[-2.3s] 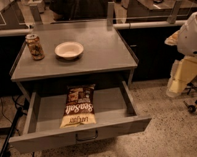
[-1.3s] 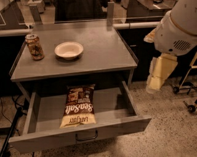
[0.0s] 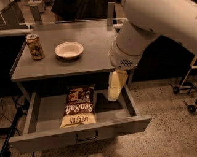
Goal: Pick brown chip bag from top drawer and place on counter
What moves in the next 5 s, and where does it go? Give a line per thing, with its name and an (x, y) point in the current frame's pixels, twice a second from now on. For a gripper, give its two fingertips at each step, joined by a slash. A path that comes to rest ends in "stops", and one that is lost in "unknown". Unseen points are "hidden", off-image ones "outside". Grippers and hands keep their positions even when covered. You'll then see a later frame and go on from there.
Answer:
robot gripper: (112, 99)/(109, 55) (107, 101)/(105, 58) (101, 102)/(100, 60) (96, 105)/(96, 65) (91, 112)/(91, 74) (89, 112)/(89, 75) (87, 114)/(86, 78) (82, 116)/(81, 82) (80, 117)/(80, 83) (78, 118)/(78, 85) (77, 120)/(78, 87)

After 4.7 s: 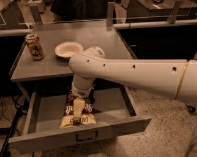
brown chip bag: (79, 106) (79, 106) (79, 106) (79, 106) (79, 106) (79, 107) (78, 107) (78, 107) (78, 107) (80, 104) (82, 102)
robot gripper: (77, 119)/(77, 86) (78, 120)/(79, 88) (79, 122)/(81, 90) (80, 122)/(82, 92) (80, 121)/(82, 96) (80, 119)/(82, 99) (80, 118)/(82, 104) (79, 117)/(81, 107) (79, 117)/(81, 109) (81, 111)/(82, 105) (82, 108)/(83, 102)

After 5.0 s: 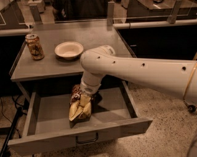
brown chip bag: (82, 102) (85, 101) (89, 102) (95, 99) (102, 97) (105, 95) (110, 91) (117, 87) (124, 83) (122, 80) (120, 74)
robot gripper: (82, 108)/(83, 102) (86, 108)/(87, 101) (89, 109)/(91, 103) (95, 106)/(96, 99) (102, 103)/(103, 97) (106, 101)/(107, 95) (111, 98)/(112, 91) (118, 93)/(118, 87) (124, 89)/(125, 82) (122, 85)/(123, 79) (119, 78)/(120, 72)

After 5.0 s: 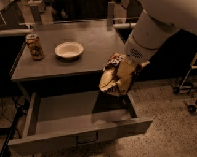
brown chip bag: (120, 74) (122, 69) (123, 58) (124, 49) (122, 48) (119, 47) (117, 45) (114, 46) (110, 44) (110, 44) (110, 48)
robot gripper: (119, 78)/(120, 72) (121, 72)/(122, 67) (122, 61)/(123, 56) (123, 52)/(124, 47) (120, 50)/(121, 46) (117, 49)/(118, 45) (115, 47)/(116, 43) (113, 47)/(114, 43) (109, 45)/(110, 41) (109, 45)/(110, 41) (109, 49)/(110, 45)

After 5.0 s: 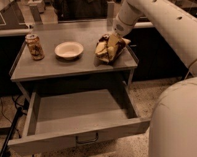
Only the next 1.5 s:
robot gripper: (109, 49)/(110, 45) (109, 49)/(110, 45) (109, 49)/(111, 43) (105, 53)/(112, 41)

